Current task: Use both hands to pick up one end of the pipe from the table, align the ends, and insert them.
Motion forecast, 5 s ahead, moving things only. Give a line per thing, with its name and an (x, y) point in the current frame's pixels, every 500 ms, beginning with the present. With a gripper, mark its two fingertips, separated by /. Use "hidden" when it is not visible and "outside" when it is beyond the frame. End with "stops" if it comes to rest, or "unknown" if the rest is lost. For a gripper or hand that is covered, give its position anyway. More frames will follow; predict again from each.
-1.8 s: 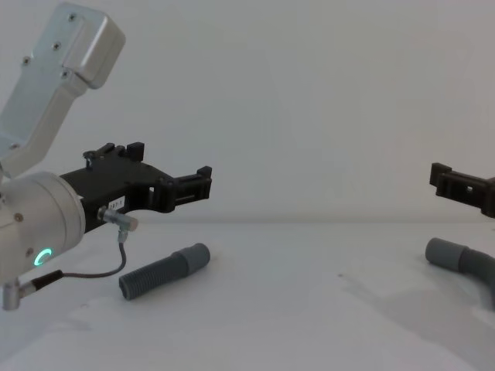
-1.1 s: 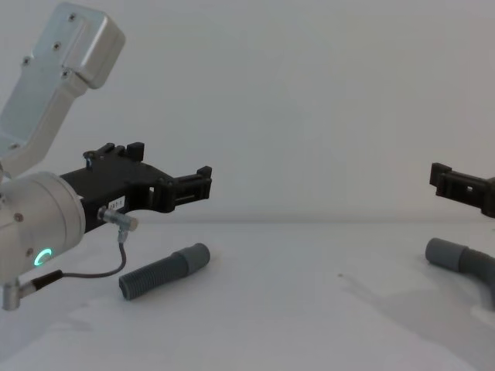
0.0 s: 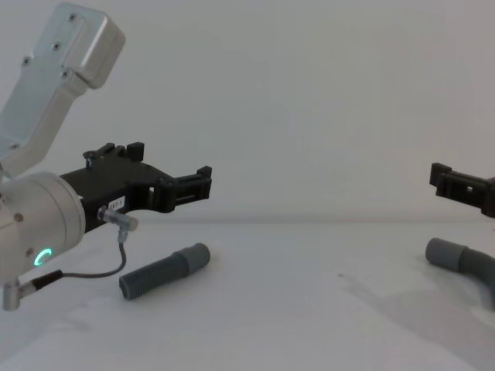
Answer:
left gripper: (137, 151)/(206, 178) (137, 151)/(206, 178) (137, 149)/(205, 175) (138, 148)/(205, 172) (147, 160)/(210, 183) (141, 191)/(203, 214) (136, 222)/(196, 245) (136, 242)/(196, 267) (136, 254)/(192, 280) (141, 247)/(194, 272) (151, 249)/(205, 270)
right gripper: (437, 174)/(493, 163) (437, 174)/(493, 163) (433, 171)/(493, 160) (429, 168)/(493, 158) (441, 184)/(493, 178) (442, 206)/(493, 201) (441, 224)/(493, 219) (442, 232)/(493, 226) (446, 238)/(493, 233) (455, 244)/(493, 239) (461, 251)/(493, 246)

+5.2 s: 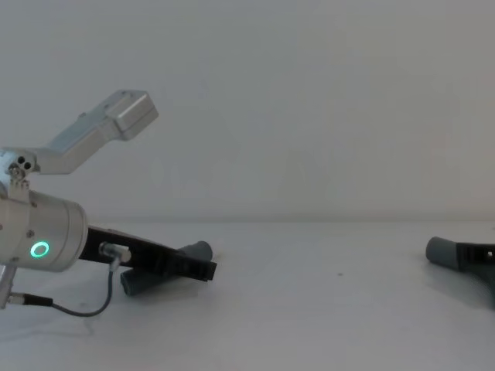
gray corrugated pipe with white connector: (170, 267) (171, 268) (172, 269) (174, 270) (174, 271) (174, 271) (174, 271) (175, 271) (182, 271) (189, 269) (197, 266)
left gripper: (157, 252)/(211, 271) (165, 254)/(222, 271) (166, 252)/(223, 269) (168, 251)/(225, 267) (169, 250)/(225, 267) (169, 250)/(225, 267) (169, 251)/(225, 267) (169, 254)/(224, 270) (172, 260)/(222, 276) (180, 264)/(215, 277) (189, 268)/(207, 276)
right gripper: (462, 254)/(493, 249) (458, 260)/(493, 255) (455, 263)/(493, 257) (452, 265)/(493, 259) (457, 265)/(493, 259) (471, 264)/(493, 259) (475, 264)/(491, 259) stops

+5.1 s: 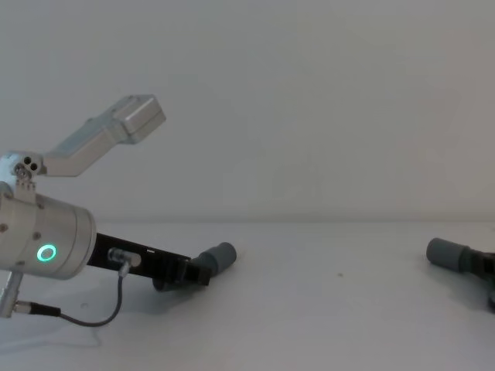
gray corrugated pipe with white connector: (198, 266) (205, 255) (225, 221) (252, 173) (283, 142) (315, 116) (326, 108) (330, 108) stops
gray corrugated pipe with socket end: (470, 264) (470, 258) (469, 227) (468, 179) (464, 153) (459, 135) hidden hidden hidden (482, 138) (476, 144)
left gripper: (190, 268)/(206, 276) (196, 258)/(211, 266) (210, 223)/(227, 235) (233, 172)/(249, 191) (258, 135)/(269, 163) (285, 103)/(287, 140) (294, 91)/(293, 134) (298, 87)/(293, 133) (302, 83)/(294, 132) stops
right gripper: (476, 264)/(491, 259) (474, 256)/(490, 252) (475, 227)/(490, 221) (479, 184)/(492, 175) (478, 162)/(488, 148) (475, 147)/(483, 128) outside outside outside outside outside

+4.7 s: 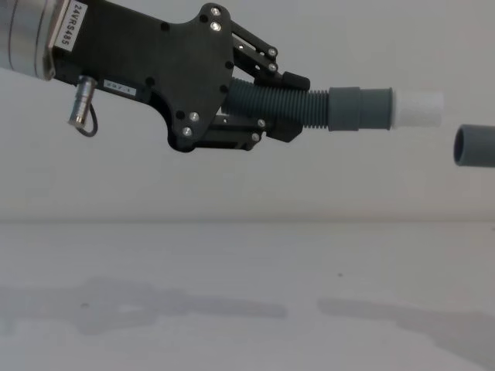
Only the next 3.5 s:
gray corrugated pipe with socket end: (477, 146) (476, 143) (474, 137) (472, 132) (471, 118) (470, 112) (468, 106) (466, 100)

